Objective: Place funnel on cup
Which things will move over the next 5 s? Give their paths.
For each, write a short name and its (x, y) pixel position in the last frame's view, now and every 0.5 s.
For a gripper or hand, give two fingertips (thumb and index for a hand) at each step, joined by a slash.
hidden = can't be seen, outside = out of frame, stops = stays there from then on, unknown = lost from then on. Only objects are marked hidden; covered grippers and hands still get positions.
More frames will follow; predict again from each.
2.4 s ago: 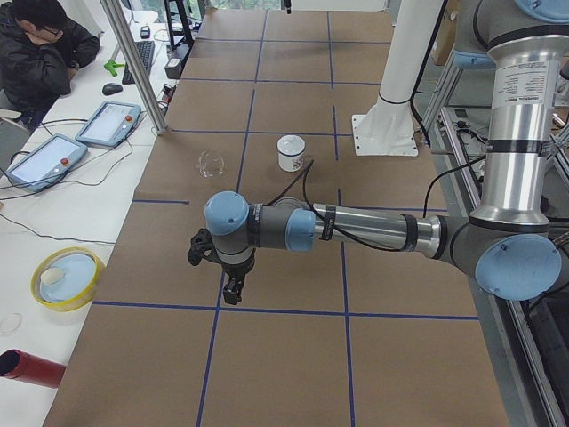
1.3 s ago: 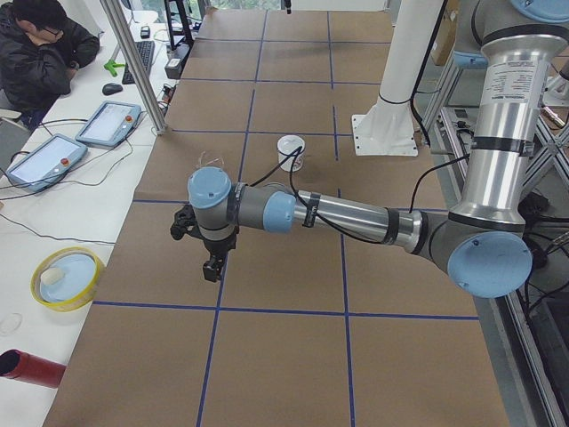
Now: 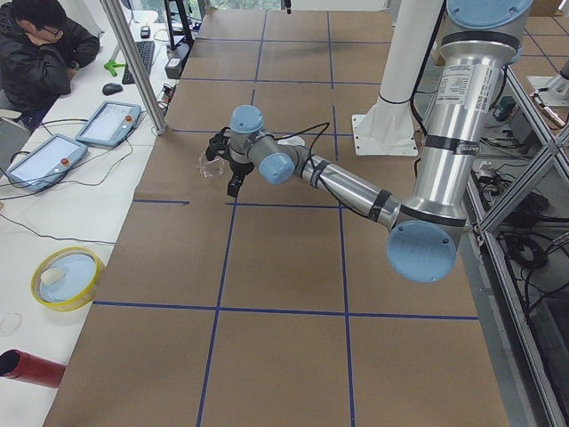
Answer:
white round lid: (291, 144) (291, 144) (291, 144) (291, 144) (291, 144) (291, 144) (291, 144) (291, 144) (292, 150) (293, 155) (295, 164)
robot's left gripper: (234, 196)/(245, 176) (252, 168)/(258, 149) (273, 152)/(274, 134) (290, 148)/(290, 132) (292, 148)/(292, 134) (291, 145)/(291, 131) (291, 145)/(291, 133) (290, 144)/(290, 136) (285, 139)/(285, 132) (286, 134)/(287, 127) (296, 166)/(297, 159)

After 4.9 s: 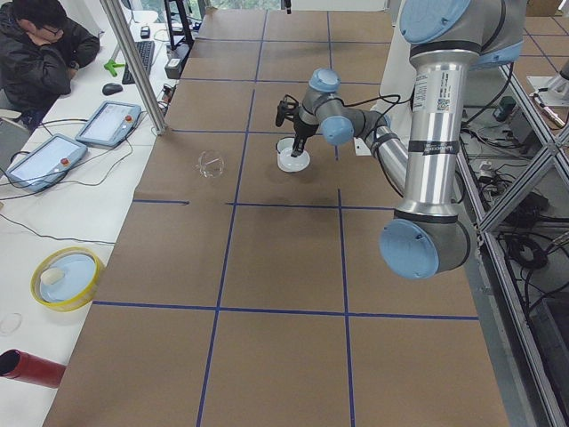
white round lid: (294, 158) (297, 178) (299, 190) stops
robot's left gripper: (293, 157)/(295, 150) (299, 183)/(300, 176) (298, 189)/(299, 182) (297, 189)/(299, 182) (296, 189)/(298, 178) (275, 164)/(276, 143) (248, 141)/(239, 119) (223, 152)/(211, 132) (213, 156)/(202, 140) (208, 157)/(201, 146) (205, 157)/(201, 151)

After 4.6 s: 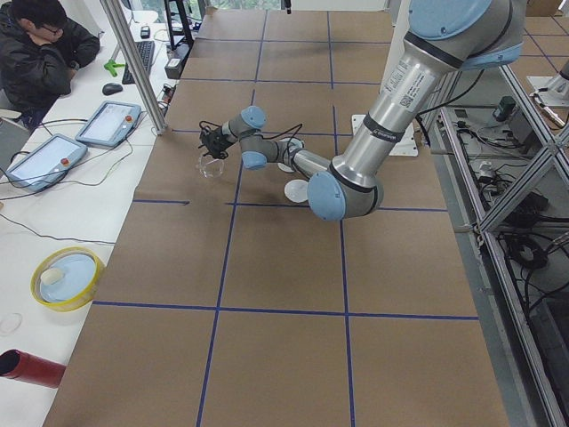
clear funnel: (211, 165) (211, 156) (211, 147) (212, 137) (235, 128) (259, 118) (277, 120) (284, 132) (288, 140) stops
robot's left gripper: (207, 156)/(201, 148) (205, 157)/(201, 151) (202, 151)/(202, 150) (206, 126)/(205, 125) (229, 107)/(228, 107) (256, 101)/(256, 100) (271, 113)/(271, 112) (281, 123)/(281, 123) (285, 132)/(284, 131) stops

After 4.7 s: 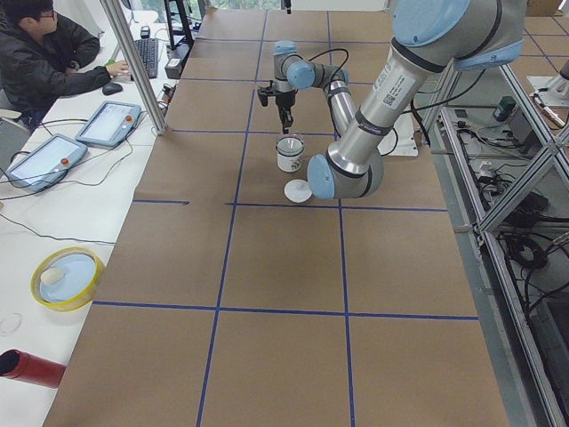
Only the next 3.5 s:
person's hand: (122, 68)/(130, 68) (118, 66)/(126, 64) (115, 63)/(122, 61) (112, 61)/(119, 59) (113, 61)/(121, 60) stops
robot's left gripper: (287, 135)/(286, 134) (288, 138)/(285, 131) (274, 146)/(275, 131) (246, 187)/(258, 169) (239, 262)/(255, 239) (252, 305)/(263, 275) (257, 308)/(266, 277) (258, 310)/(267, 279)

